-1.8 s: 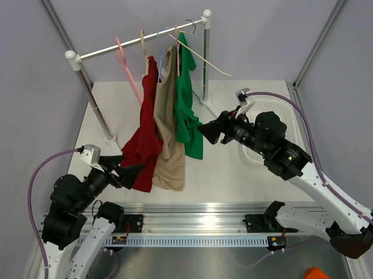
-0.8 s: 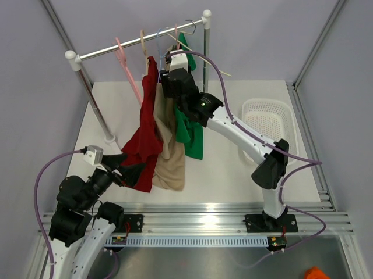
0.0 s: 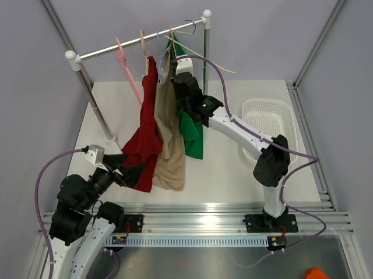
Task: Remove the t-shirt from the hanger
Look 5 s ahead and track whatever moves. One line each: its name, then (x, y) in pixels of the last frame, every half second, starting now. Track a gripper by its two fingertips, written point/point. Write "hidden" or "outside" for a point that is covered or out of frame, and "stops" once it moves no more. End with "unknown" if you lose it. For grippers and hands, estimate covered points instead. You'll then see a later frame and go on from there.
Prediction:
green t-shirt: (186, 108) (188, 106) (191, 116) (198, 134) (206, 147) (208, 151) (200, 139) (193, 133) (188, 133) (182, 132) (182, 129)
thin pink wire hanger: (175, 56) (180, 49) (184, 74) (196, 100) (208, 114) (210, 118) (201, 109) (190, 103) (180, 103) (172, 107) (180, 123)
robot's left gripper: (128, 154)/(145, 162) (125, 148)/(142, 157) (133, 139)/(147, 146) (156, 129)/(165, 135) (196, 125)/(212, 127) (211, 120)/(222, 122) (211, 115)/(211, 115) (196, 101)/(197, 101) (180, 97)/(181, 97) (176, 88)/(176, 88) (182, 109)/(182, 109)
robot's right gripper: (183, 84)/(183, 84) (187, 80)/(187, 80) (190, 101)/(190, 101) (203, 125)/(203, 125) (217, 139)/(217, 139) (217, 146)/(217, 146) (207, 156)/(223, 149) (201, 173)/(211, 165) (202, 183)/(202, 183) (207, 185)/(207, 185) (207, 177)/(223, 164)

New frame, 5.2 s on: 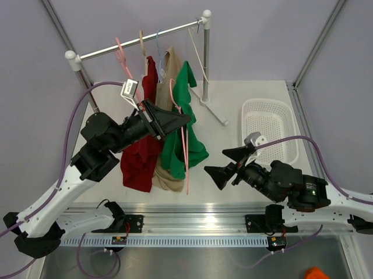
green t-shirt: (182, 128) (199, 131) (210, 126) (266, 89) (280, 73) (269, 115) (265, 135) stops
thin pink wire hanger: (183, 129) (186, 148) (170, 166) (163, 170) (158, 166) (169, 161) (181, 155) (193, 137) (193, 127) (188, 116) (191, 95)
robot's left gripper: (190, 116)/(190, 116) (196, 140)/(196, 140) (174, 165)/(174, 165) (160, 181)/(160, 182) (162, 169)/(162, 169) (170, 165)/(171, 165) (186, 154)/(186, 154) (200, 133)/(201, 133) (199, 121)/(199, 121) (185, 120)/(201, 121) (154, 133)/(169, 141)
robot's right gripper: (204, 166)/(221, 150) (191, 144)/(201, 134) (220, 116)/(220, 116) (279, 50)/(279, 50) (303, 32)/(303, 32) (281, 110)/(281, 110) (266, 121)/(285, 132) (209, 153)/(223, 145) (192, 166)/(202, 160) (204, 160)/(204, 160) (209, 139)/(209, 139)

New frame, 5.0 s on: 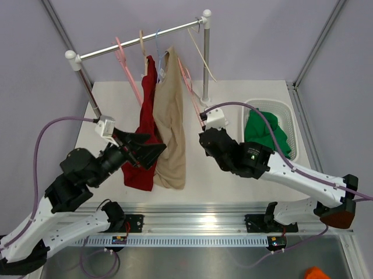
beige t-shirt: (170, 122) (170, 122) (170, 122) (171, 122) (185, 122) stops
red t-shirt: (144, 138) (144, 138) (144, 138) (145, 138) (161, 128) (156, 130) stops
thin pink wire hanger: (191, 93) (182, 63) (181, 48) (186, 56) (197, 67) (188, 73) stops
blue wire hanger: (161, 64) (161, 64) (161, 64) (164, 65) (184, 70) stops
white and chrome clothes rack: (149, 73) (149, 73) (149, 73) (155, 73) (177, 74) stops
robot's left gripper: (150, 135)/(166, 144) (126, 153)/(143, 163) (129, 156)/(147, 165) (129, 154)/(147, 163) (128, 153)/(147, 162) (126, 153)/(145, 160) (122, 151)/(142, 157) stops
robot's right gripper: (208, 137)/(208, 137) (195, 100)/(195, 100) (192, 89)/(192, 89) (188, 92)/(196, 90) (195, 85)/(214, 83) (197, 99)/(217, 97) (200, 97)/(217, 95) (193, 93)/(196, 92) (173, 88)/(182, 86) (169, 87)/(180, 85) (173, 93)/(186, 92)

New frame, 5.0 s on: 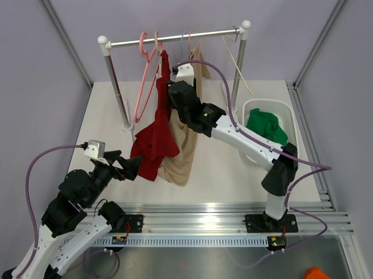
beige t-shirt: (185, 121) (184, 122) (181, 122) (182, 118) (183, 133) (189, 142) (193, 147) (186, 140) (182, 135) (177, 136) (175, 133)
red t-shirt: (157, 129) (158, 129) (159, 129) (161, 128) (161, 128) (160, 128) (159, 128) (159, 128) (157, 127) (156, 121) (154, 113)
blue wire hanger: (182, 71) (184, 71) (180, 70) (183, 62) (178, 91) (191, 106) (197, 110) (187, 108) (179, 105) (171, 108) (160, 119)
robot's left gripper: (121, 151)/(141, 156) (121, 151)/(141, 156) (121, 148)/(140, 152) (125, 138)/(143, 142) (149, 120)/(164, 122) (190, 116)/(203, 118) (207, 115)/(213, 116) (200, 116)/(200, 116) (191, 110)/(192, 110) (178, 99)/(179, 100) (166, 104)/(166, 104)
robot's right gripper: (173, 94)/(186, 92) (177, 96)/(185, 95) (187, 101)/(187, 101) (188, 97)/(189, 97) (188, 123)/(188, 123) (201, 141)/(201, 141) (209, 147)/(209, 146) (199, 161)/(217, 152) (197, 181)/(198, 181) (195, 198)/(195, 198) (210, 194)/(210, 194)

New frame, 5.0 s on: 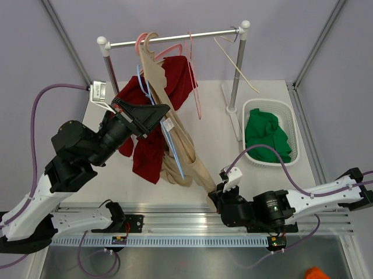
beige t-shirt: (175, 133) (174, 137) (179, 138) (189, 139) (210, 134) (231, 128) (292, 78) (275, 111) (269, 126) (269, 135) (269, 136)
red t-shirt: (154, 113) (153, 113) (155, 114) (156, 113) (159, 113) (162, 113) stops
thin pink wire hanger: (194, 74) (189, 73) (191, 73) (197, 71) (198, 73) (199, 74) (188, 76) (187, 71) (190, 74) (188, 74) (192, 74)
blue wire hanger: (160, 119) (171, 133) (179, 145) (177, 164) (155, 164) (133, 163) (142, 153) (145, 152) (151, 149) (159, 142) (165, 132)
robot's left gripper: (166, 104)/(166, 104) (181, 123)/(181, 123) (191, 137)/(191, 137) (191, 161)/(191, 162) (169, 179)/(169, 179) (138, 189)/(137, 189) (155, 163)/(155, 163) (155, 164)/(156, 164) (163, 160)/(164, 160) (171, 150)/(171, 150) (184, 130)/(184, 130)
robot's right gripper: (210, 194)/(210, 194) (203, 187)/(216, 178) (201, 144)/(221, 132) (188, 139)/(203, 123) (208, 115)/(208, 115) (246, 91)/(246, 91) (329, 19)/(329, 19) (291, 62)/(291, 62) (276, 129)/(276, 129) (267, 111)/(285, 123) (216, 142)/(226, 137)

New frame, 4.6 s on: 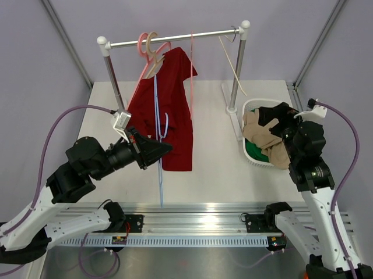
blue wire hanger: (160, 138) (167, 130) (173, 123) (181, 114) (185, 98) (181, 81) (179, 66) (182, 68) (182, 69) stops
robot's left gripper: (172, 145)/(173, 146) (184, 123)/(185, 123) (193, 115)/(193, 115) (169, 120)/(183, 123) (131, 131)/(146, 139) (115, 141)/(134, 148) (113, 144)/(134, 150) (116, 146)/(137, 151) (114, 145)/(135, 149) (102, 146)/(124, 147) (101, 146)/(123, 146)
robot's right gripper: (261, 108)/(278, 116) (204, 154)/(213, 145) (182, 156)/(188, 150) (192, 146)/(192, 146) (191, 134)/(191, 134) (192, 104)/(192, 104) (186, 95)/(186, 95) (187, 97)/(190, 96) (185, 95)/(206, 92) (155, 91)/(180, 87) (133, 89)/(157, 85)

